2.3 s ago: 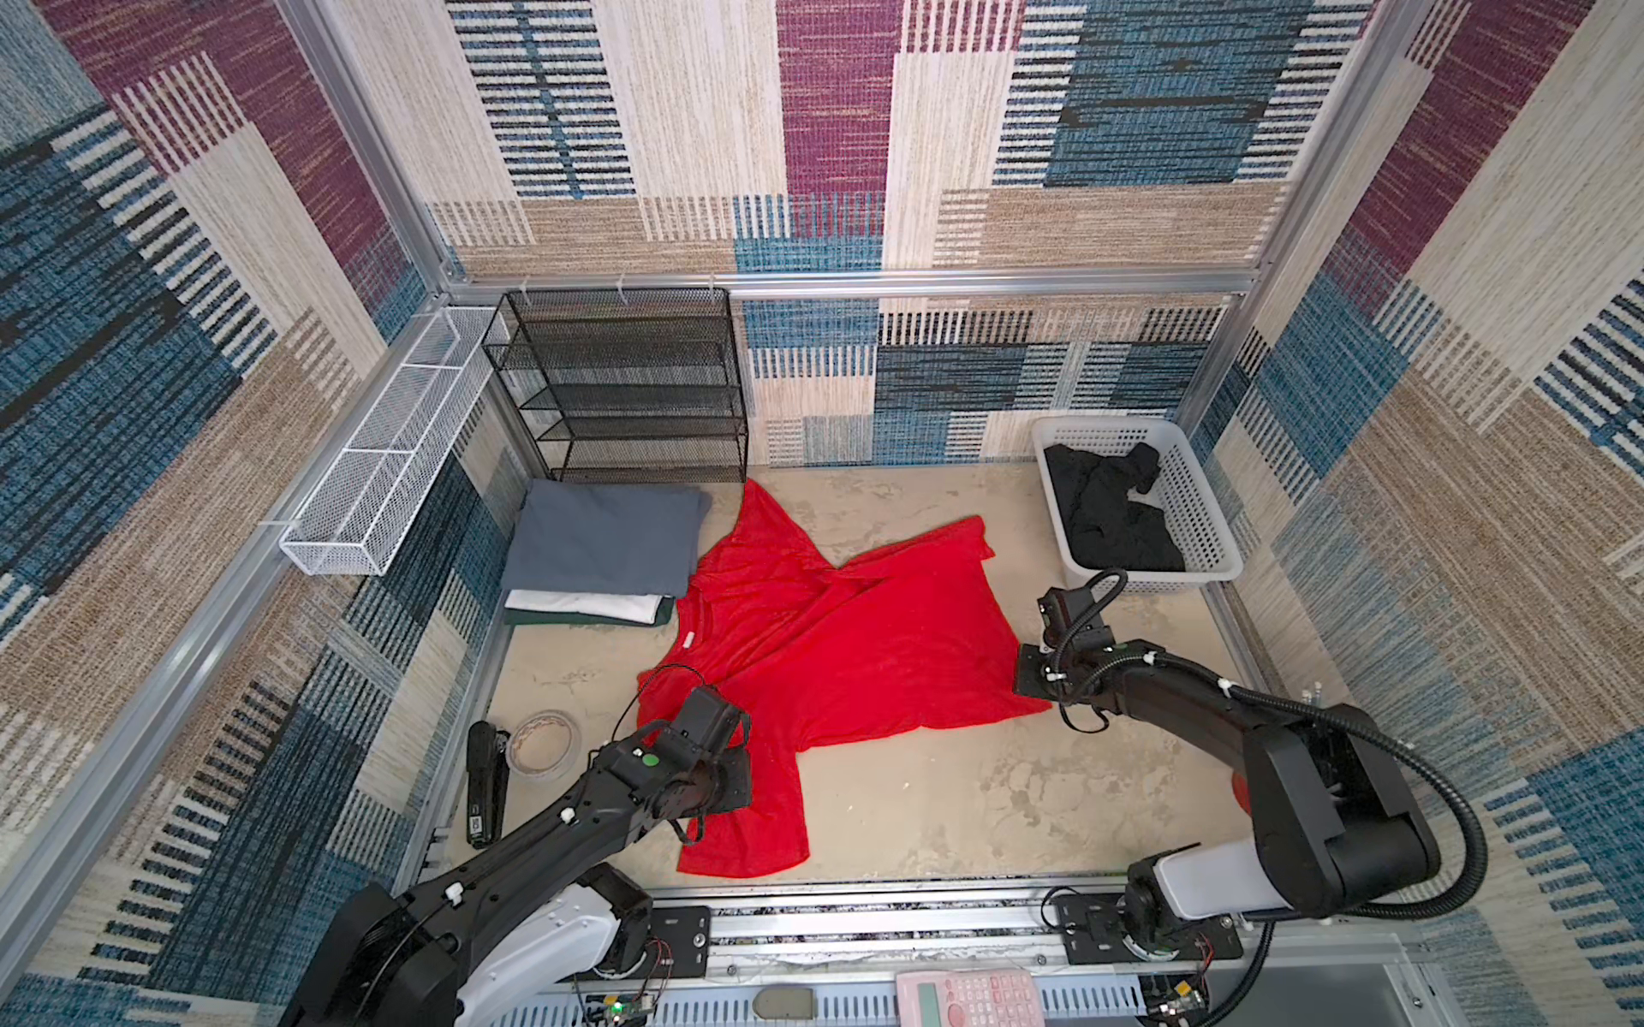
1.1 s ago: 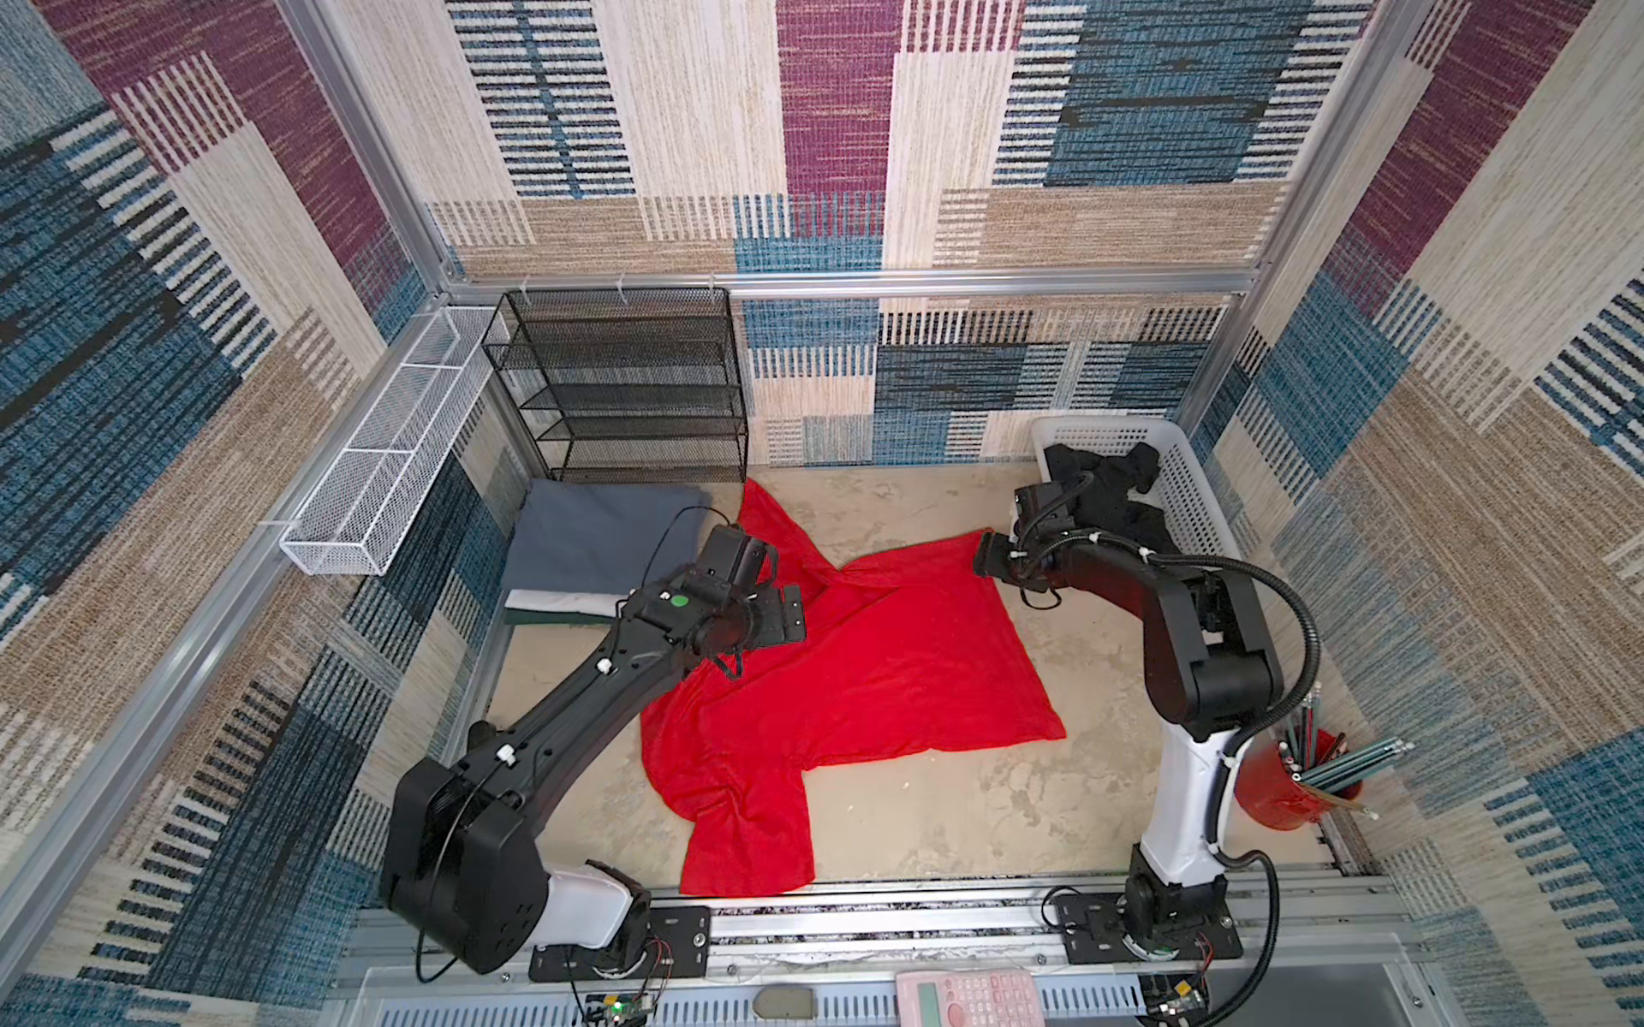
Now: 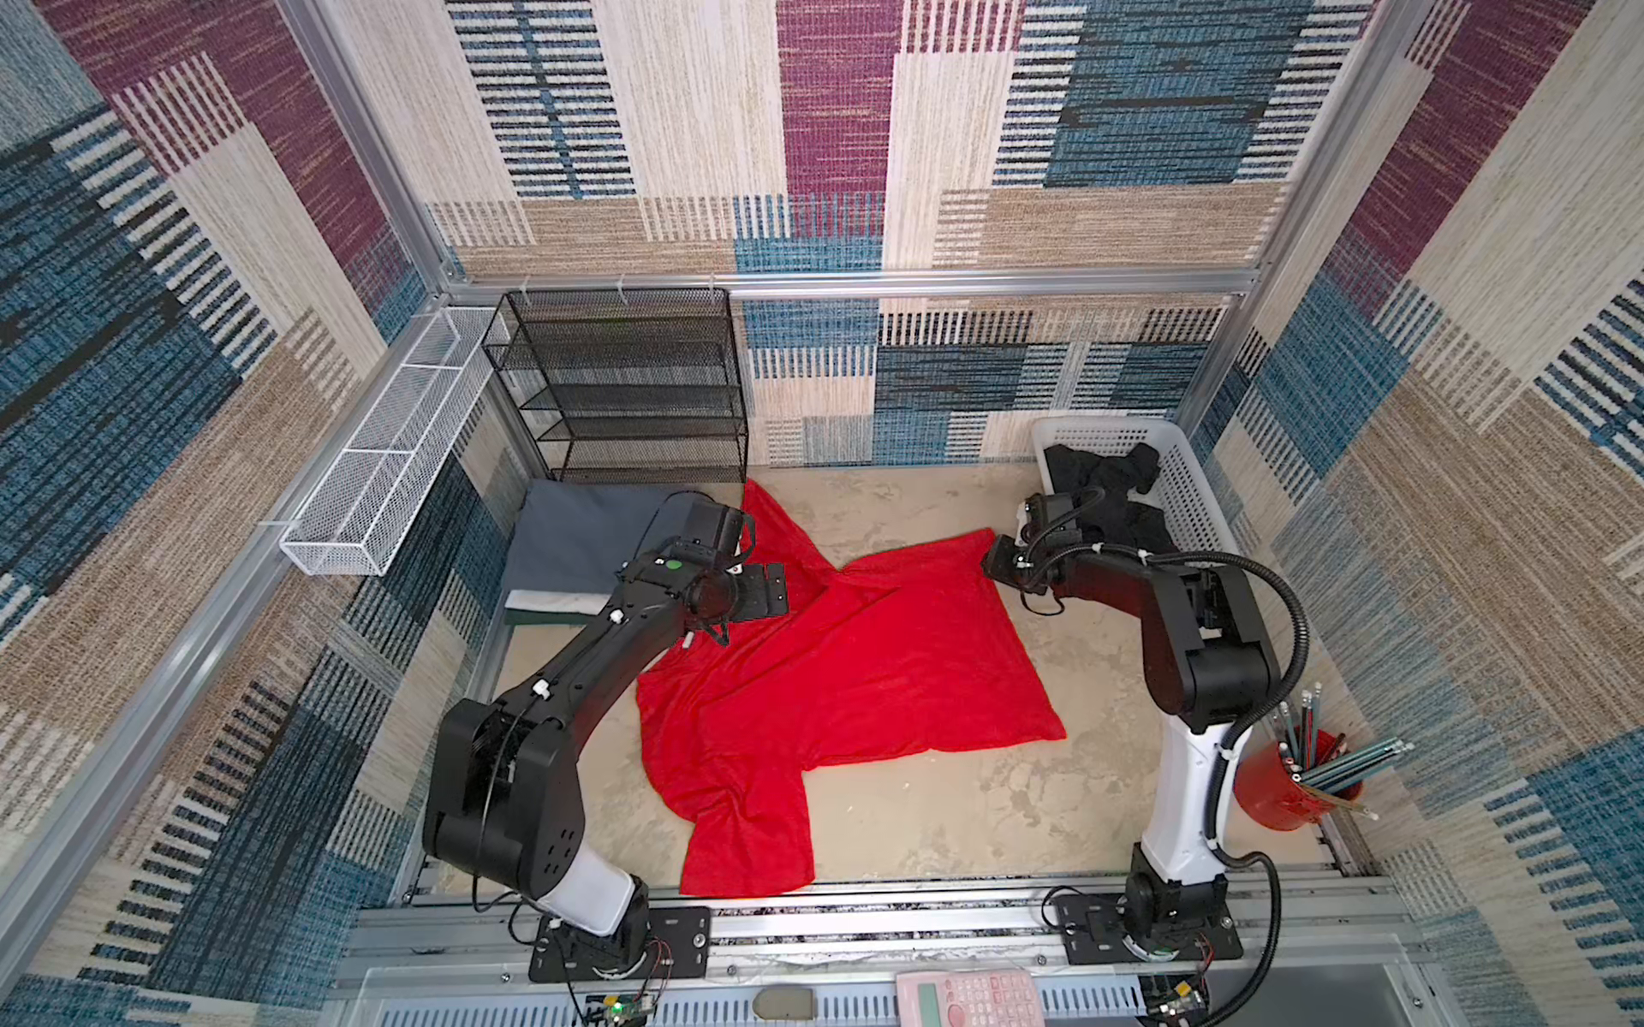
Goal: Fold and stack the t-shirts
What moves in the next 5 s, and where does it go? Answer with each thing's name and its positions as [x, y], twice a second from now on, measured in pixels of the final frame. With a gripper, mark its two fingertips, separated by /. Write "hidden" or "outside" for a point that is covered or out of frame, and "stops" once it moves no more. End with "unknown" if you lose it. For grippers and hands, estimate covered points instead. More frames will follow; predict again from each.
left gripper: [781, 573]/[784, 608] [763, 555]/[765, 588] [768, 524]/[771, 555] [776, 501]/[778, 531] [765, 493]/[768, 521] [768, 496]/[771, 521] [766, 510]/[769, 536] [764, 521]/[766, 543] [761, 528]/[761, 540] [758, 521]/[758, 531] [741, 510]/[741, 521]
right gripper: [994, 544]/[986, 570] [997, 547]/[991, 570] [1004, 534]/[1002, 544] [1007, 555]/[1004, 565] [1007, 567]/[1004, 578] [1004, 562]/[1002, 573] [1004, 561]/[1002, 571] [1004, 560]/[1002, 571] [1004, 562]/[1002, 572] [1002, 550]/[1000, 560] [1002, 504]/[999, 514]

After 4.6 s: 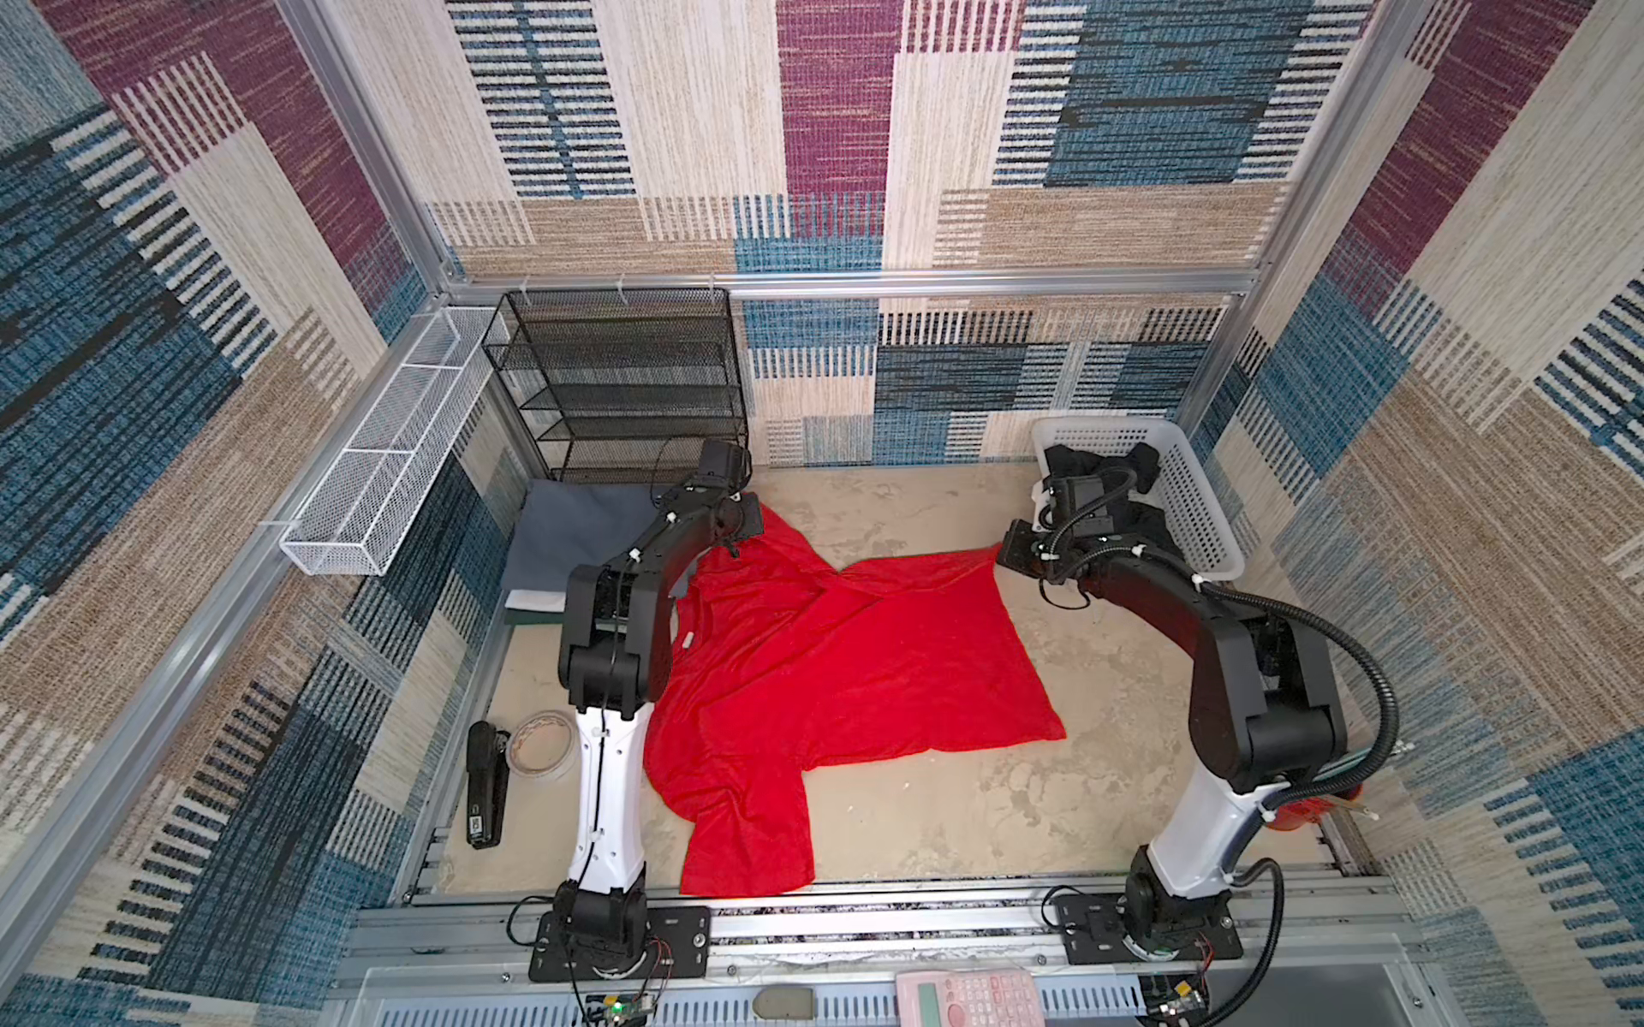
red t-shirt: [830, 678] [832, 670] [858, 650] [871, 644] [869, 661] stops
left gripper: [758, 519]/[758, 529] [737, 508]/[737, 519] [748, 496]/[748, 506] [753, 490]/[753, 501] [756, 532]/[756, 542] [762, 560]/[763, 575] [774, 568]/[776, 594] [778, 560]/[782, 594] [770, 561]/[773, 595] [760, 563]/[763, 596] [759, 550]/[763, 580]
right gripper: [1002, 547]/[999, 557] [1002, 493]/[999, 503] [1022, 464]/[1019, 474] [1023, 459]/[1021, 469] [1024, 497]/[1022, 508] [1027, 522]/[1024, 534] [1032, 536]/[1027, 553] [1018, 515]/[1003, 543] [980, 531]/[958, 560] [979, 559]/[959, 588] [996, 564]/[977, 594]

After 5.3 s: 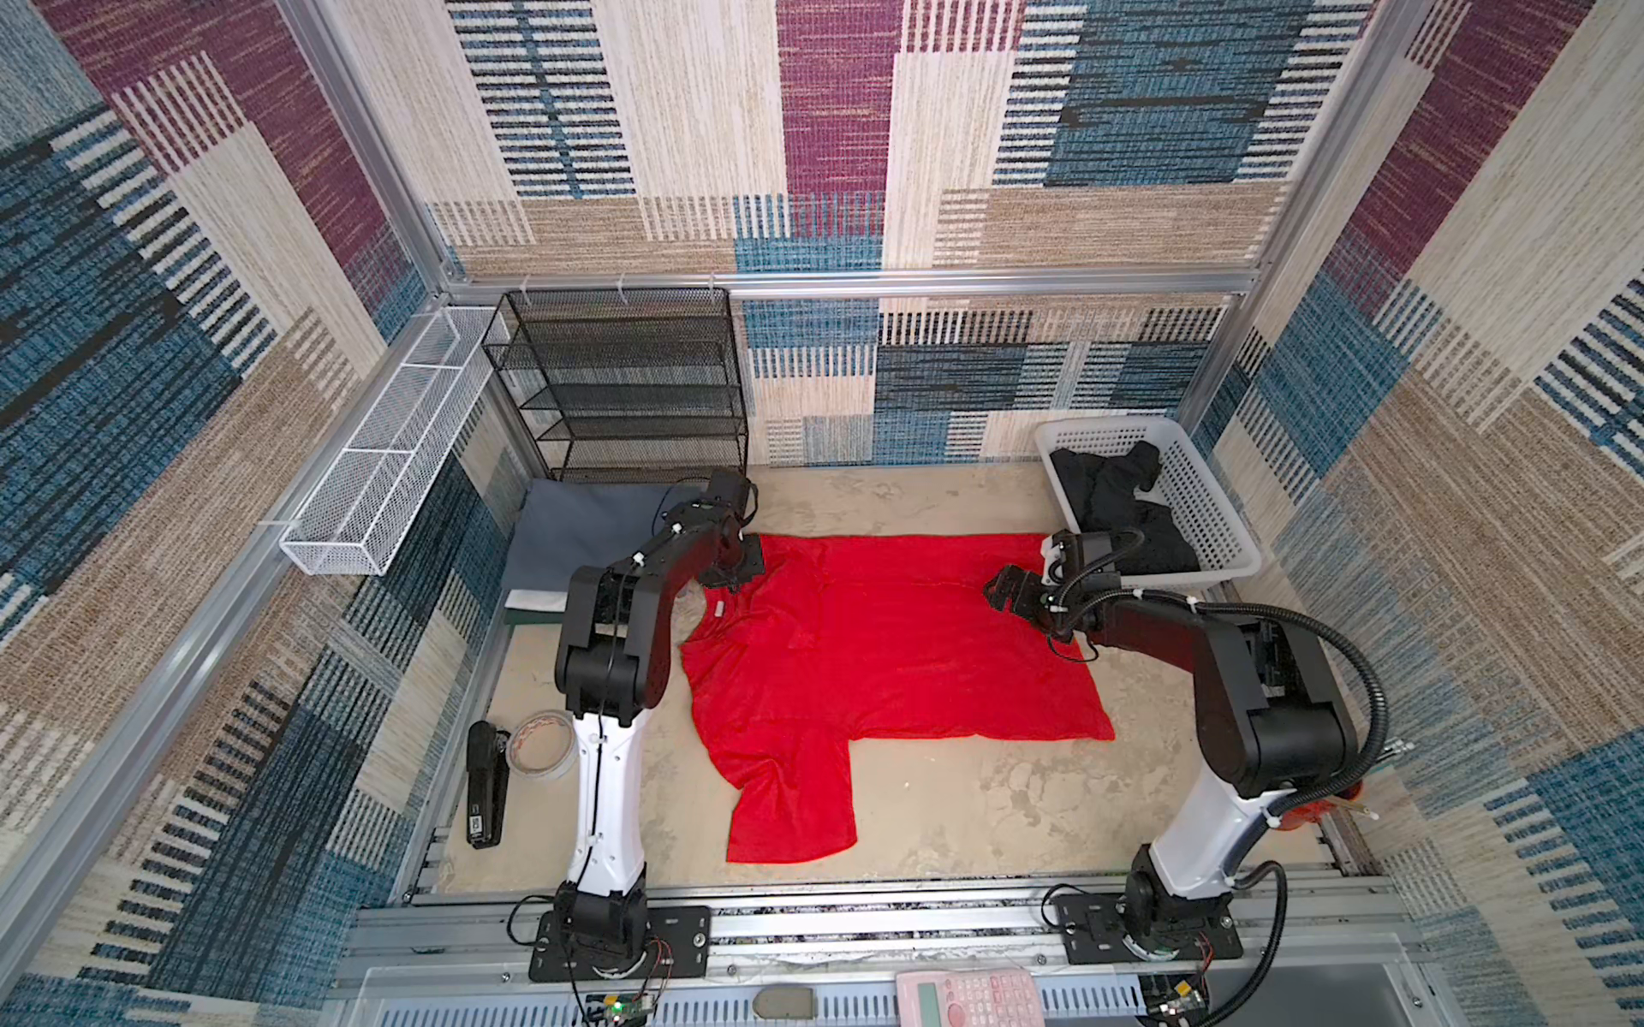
left gripper: [758, 542]/[763, 570] [750, 521]/[755, 555] [750, 570]/[755, 614] [740, 655]/[745, 701] [740, 698]/[745, 744] [738, 734]/[743, 777] [743, 765]/[745, 806] [749, 770]/[749, 798] [740, 766]/[740, 788] [731, 761]/[731, 779] [723, 756]/[723, 769]
right gripper: [1007, 567]/[989, 598] [1015, 557]/[991, 585] [1045, 557]/[1025, 591] [1065, 641]/[1044, 677] [1082, 663]/[1062, 699] [1092, 676]/[1072, 709] [1094, 686]/[1076, 717] [1092, 691]/[1071, 719] [1089, 698]/[1074, 720] [1086, 705]/[1076, 721] [1084, 711]/[1078, 721]

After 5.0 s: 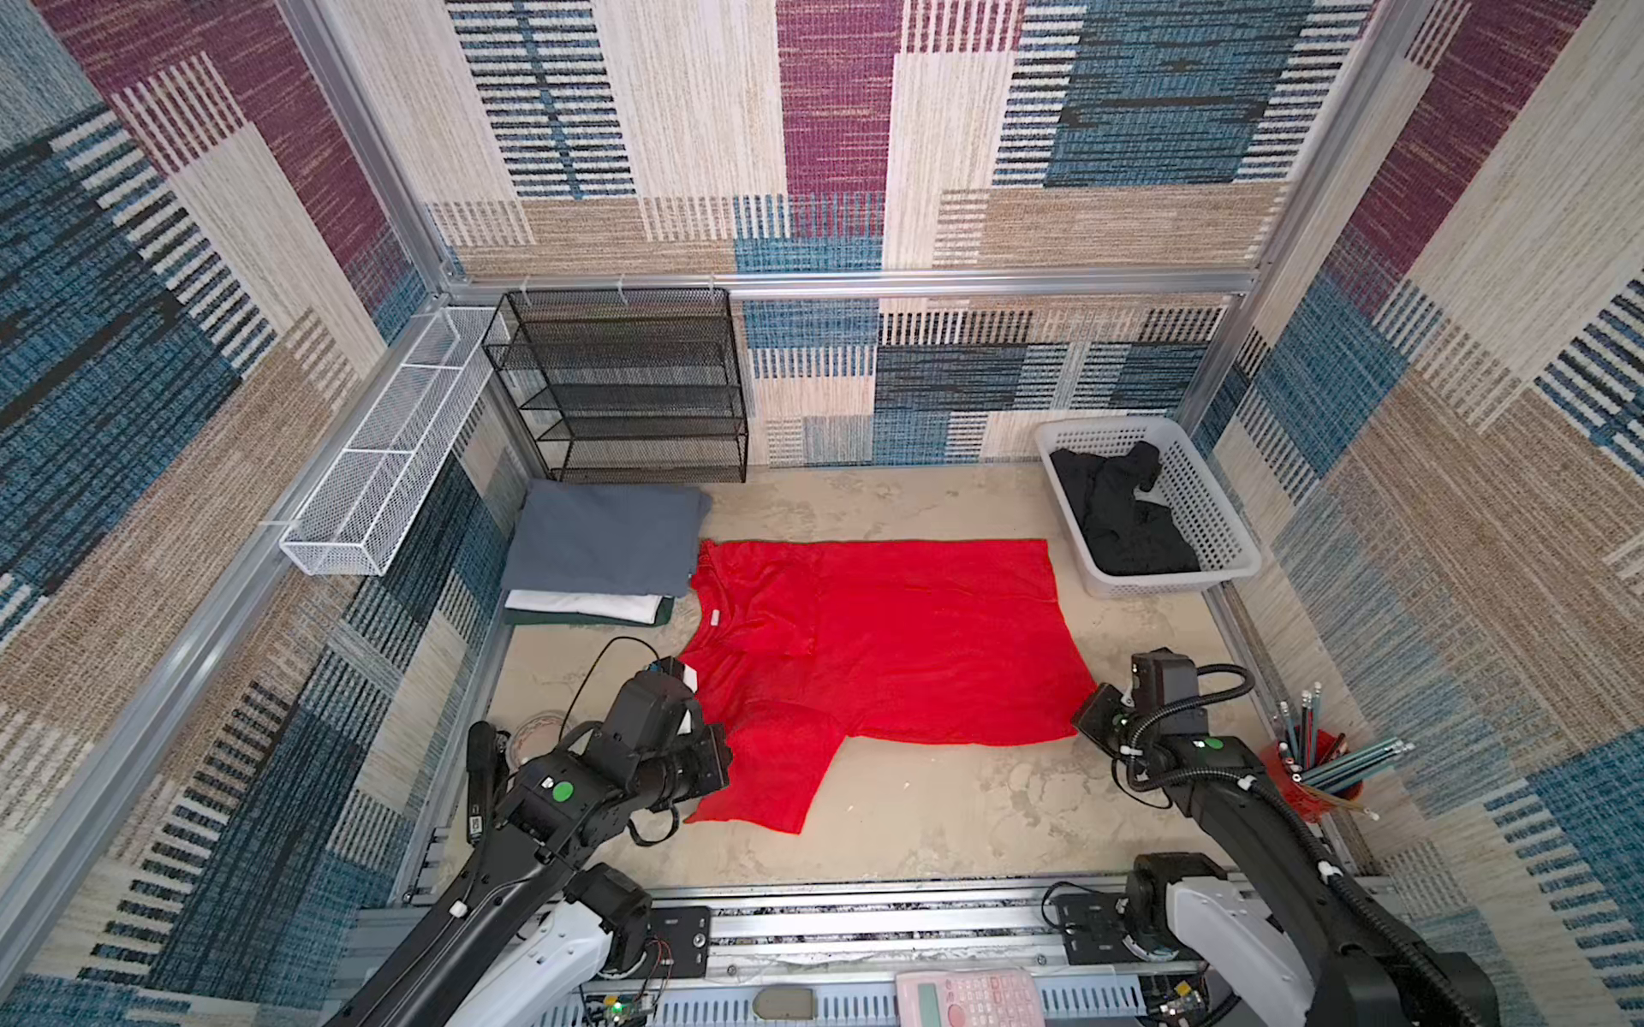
red t-shirt: [871, 657] [871, 660] [873, 653] [873, 643] [873, 636] [873, 630] [874, 625] stops
left gripper: [722, 757]/[722, 770] [739, 736]/[741, 749] [737, 701]/[740, 714] [732, 672]/[735, 682] [728, 659]/[731, 669] [724, 647]/[727, 657] [722, 635]/[724, 645] [723, 623]/[725, 634] [726, 609]/[728, 619] [731, 589]/[737, 604] [729, 561]/[744, 584]
right gripper: [1084, 711]/[1079, 721] [1077, 702]/[1072, 712] [1067, 677]/[1062, 687] [1064, 661]/[1059, 671] [1063, 654]/[1057, 664] [1061, 648]/[1056, 658] [1062, 642]/[1057, 653] [1064, 636]/[1058, 646] [1063, 627]/[1058, 638] [1060, 608]/[1051, 626] [1059, 584]/[1041, 613]

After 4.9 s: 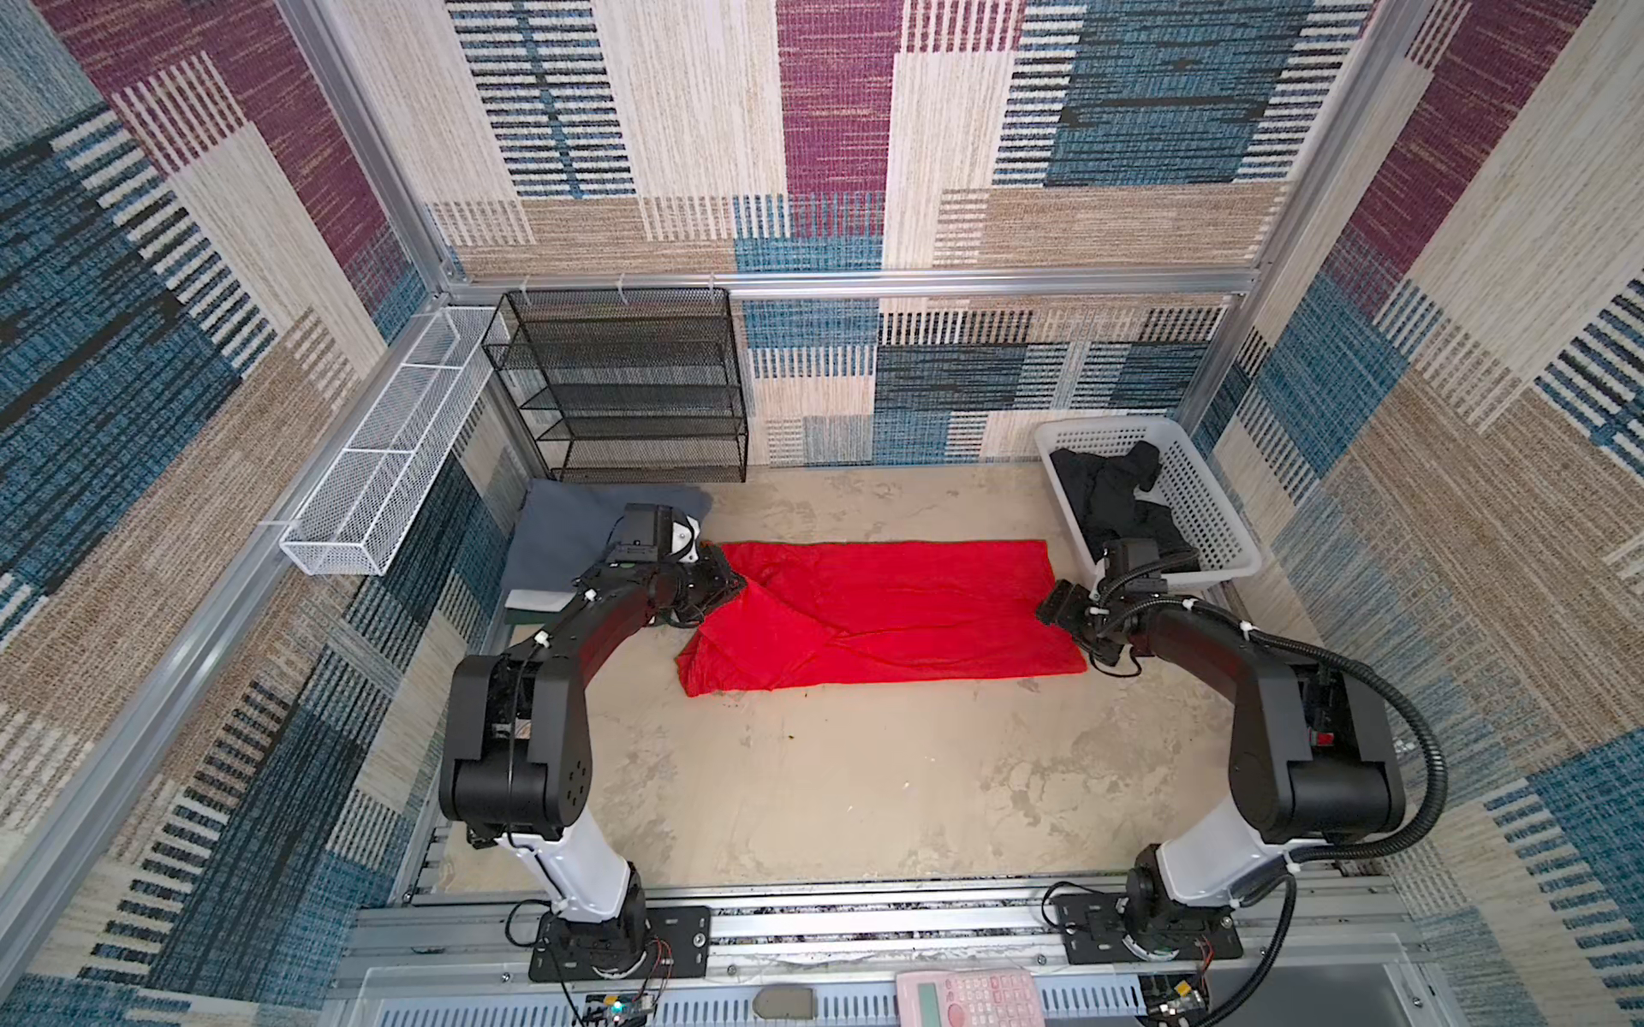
left gripper: [729, 565]/[742, 588] [729, 534]/[758, 562] [715, 567]/[741, 598] [701, 601]/[723, 633] [695, 619]/[715, 652] stops
right gripper: [1058, 585]/[1040, 614] [1064, 573]/[1043, 606] [952, 608]/[933, 640] [840, 644]/[824, 675] [780, 663]/[765, 693] [778, 669]/[767, 694] [776, 683]/[773, 696] [770, 663]/[767, 676] [775, 635]/[774, 648] [796, 602]/[796, 614] [805, 580]/[804, 593]

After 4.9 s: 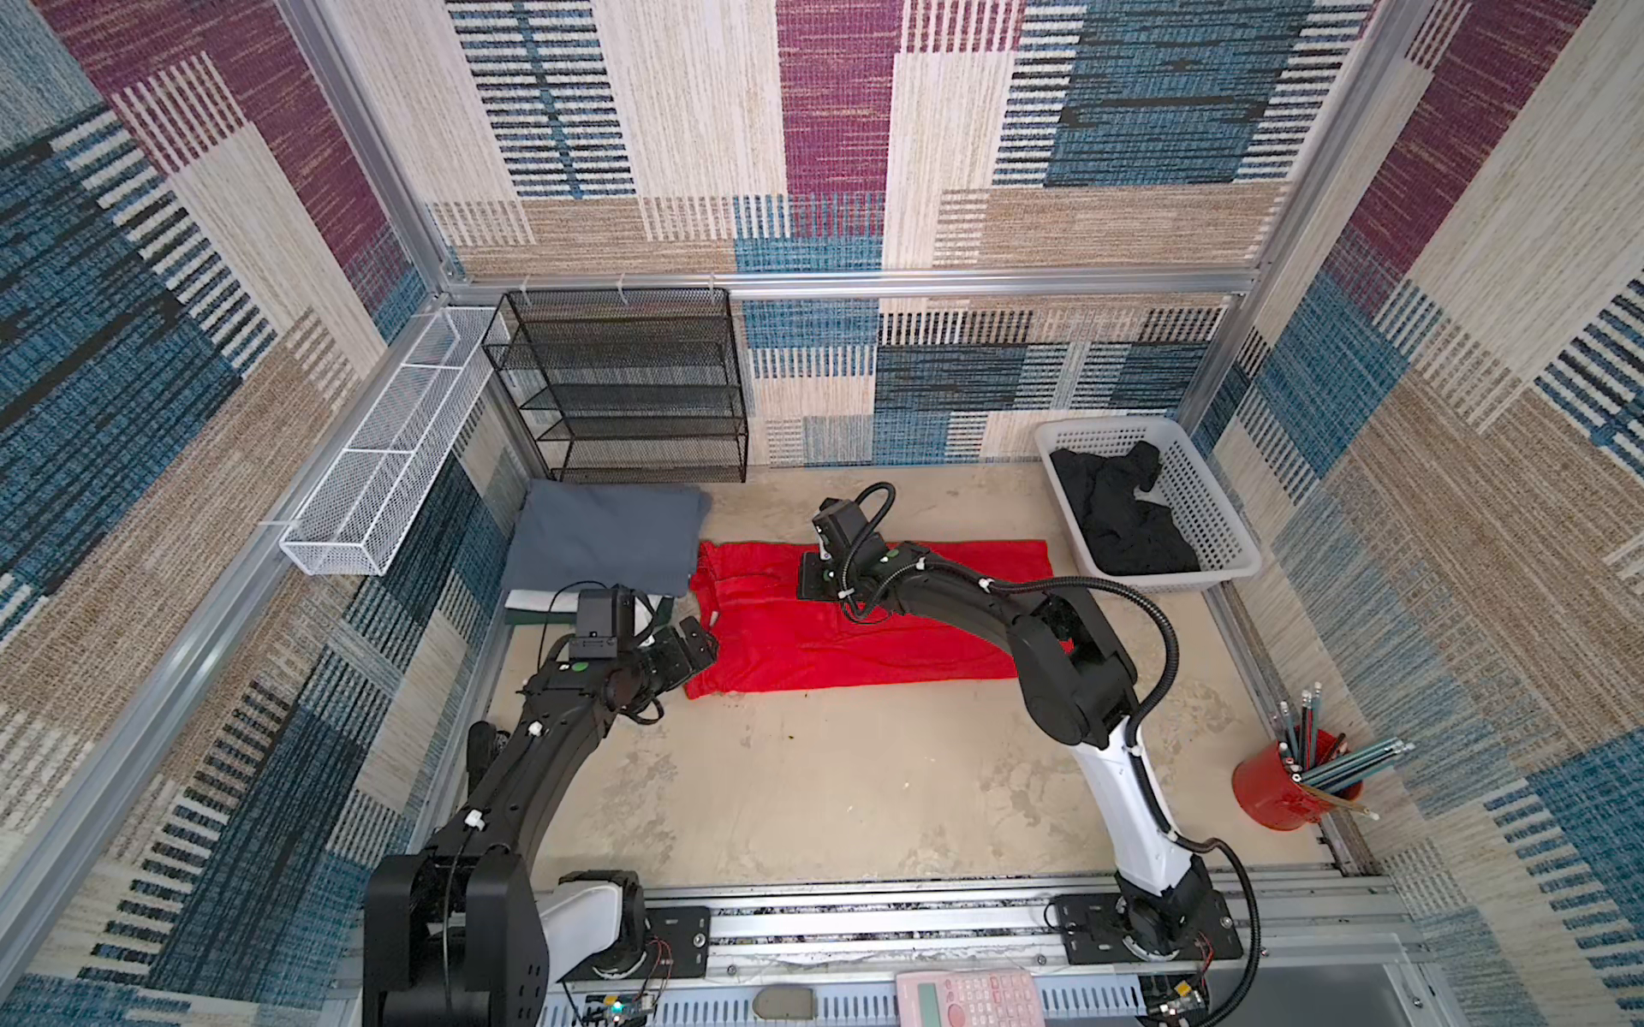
red t-shirt: [879, 614] [879, 614] [880, 612] [881, 611] [881, 611] [881, 611] [878, 613] [876, 614] [876, 614] [889, 611] [922, 612]
left gripper: [696, 621]/[714, 655] [698, 621]/[716, 655] [701, 635]/[719, 669] [701, 648]/[719, 679] [701, 657]/[718, 686] [689, 650]/[702, 682] [676, 642]/[689, 679] [701, 622]/[713, 659] [759, 590]/[765, 624] [786, 560]/[791, 591] [839, 514]/[841, 545]
right gripper: [801, 583]/[801, 596] [814, 573]/[812, 588] [827, 546]/[824, 573] [856, 548]/[853, 585] [893, 569]/[889, 610] [924, 591]/[919, 632] [938, 593]/[933, 634] [945, 590]/[940, 630] [950, 583]/[945, 622] [961, 598]/[956, 637] [974, 634]/[963, 674]

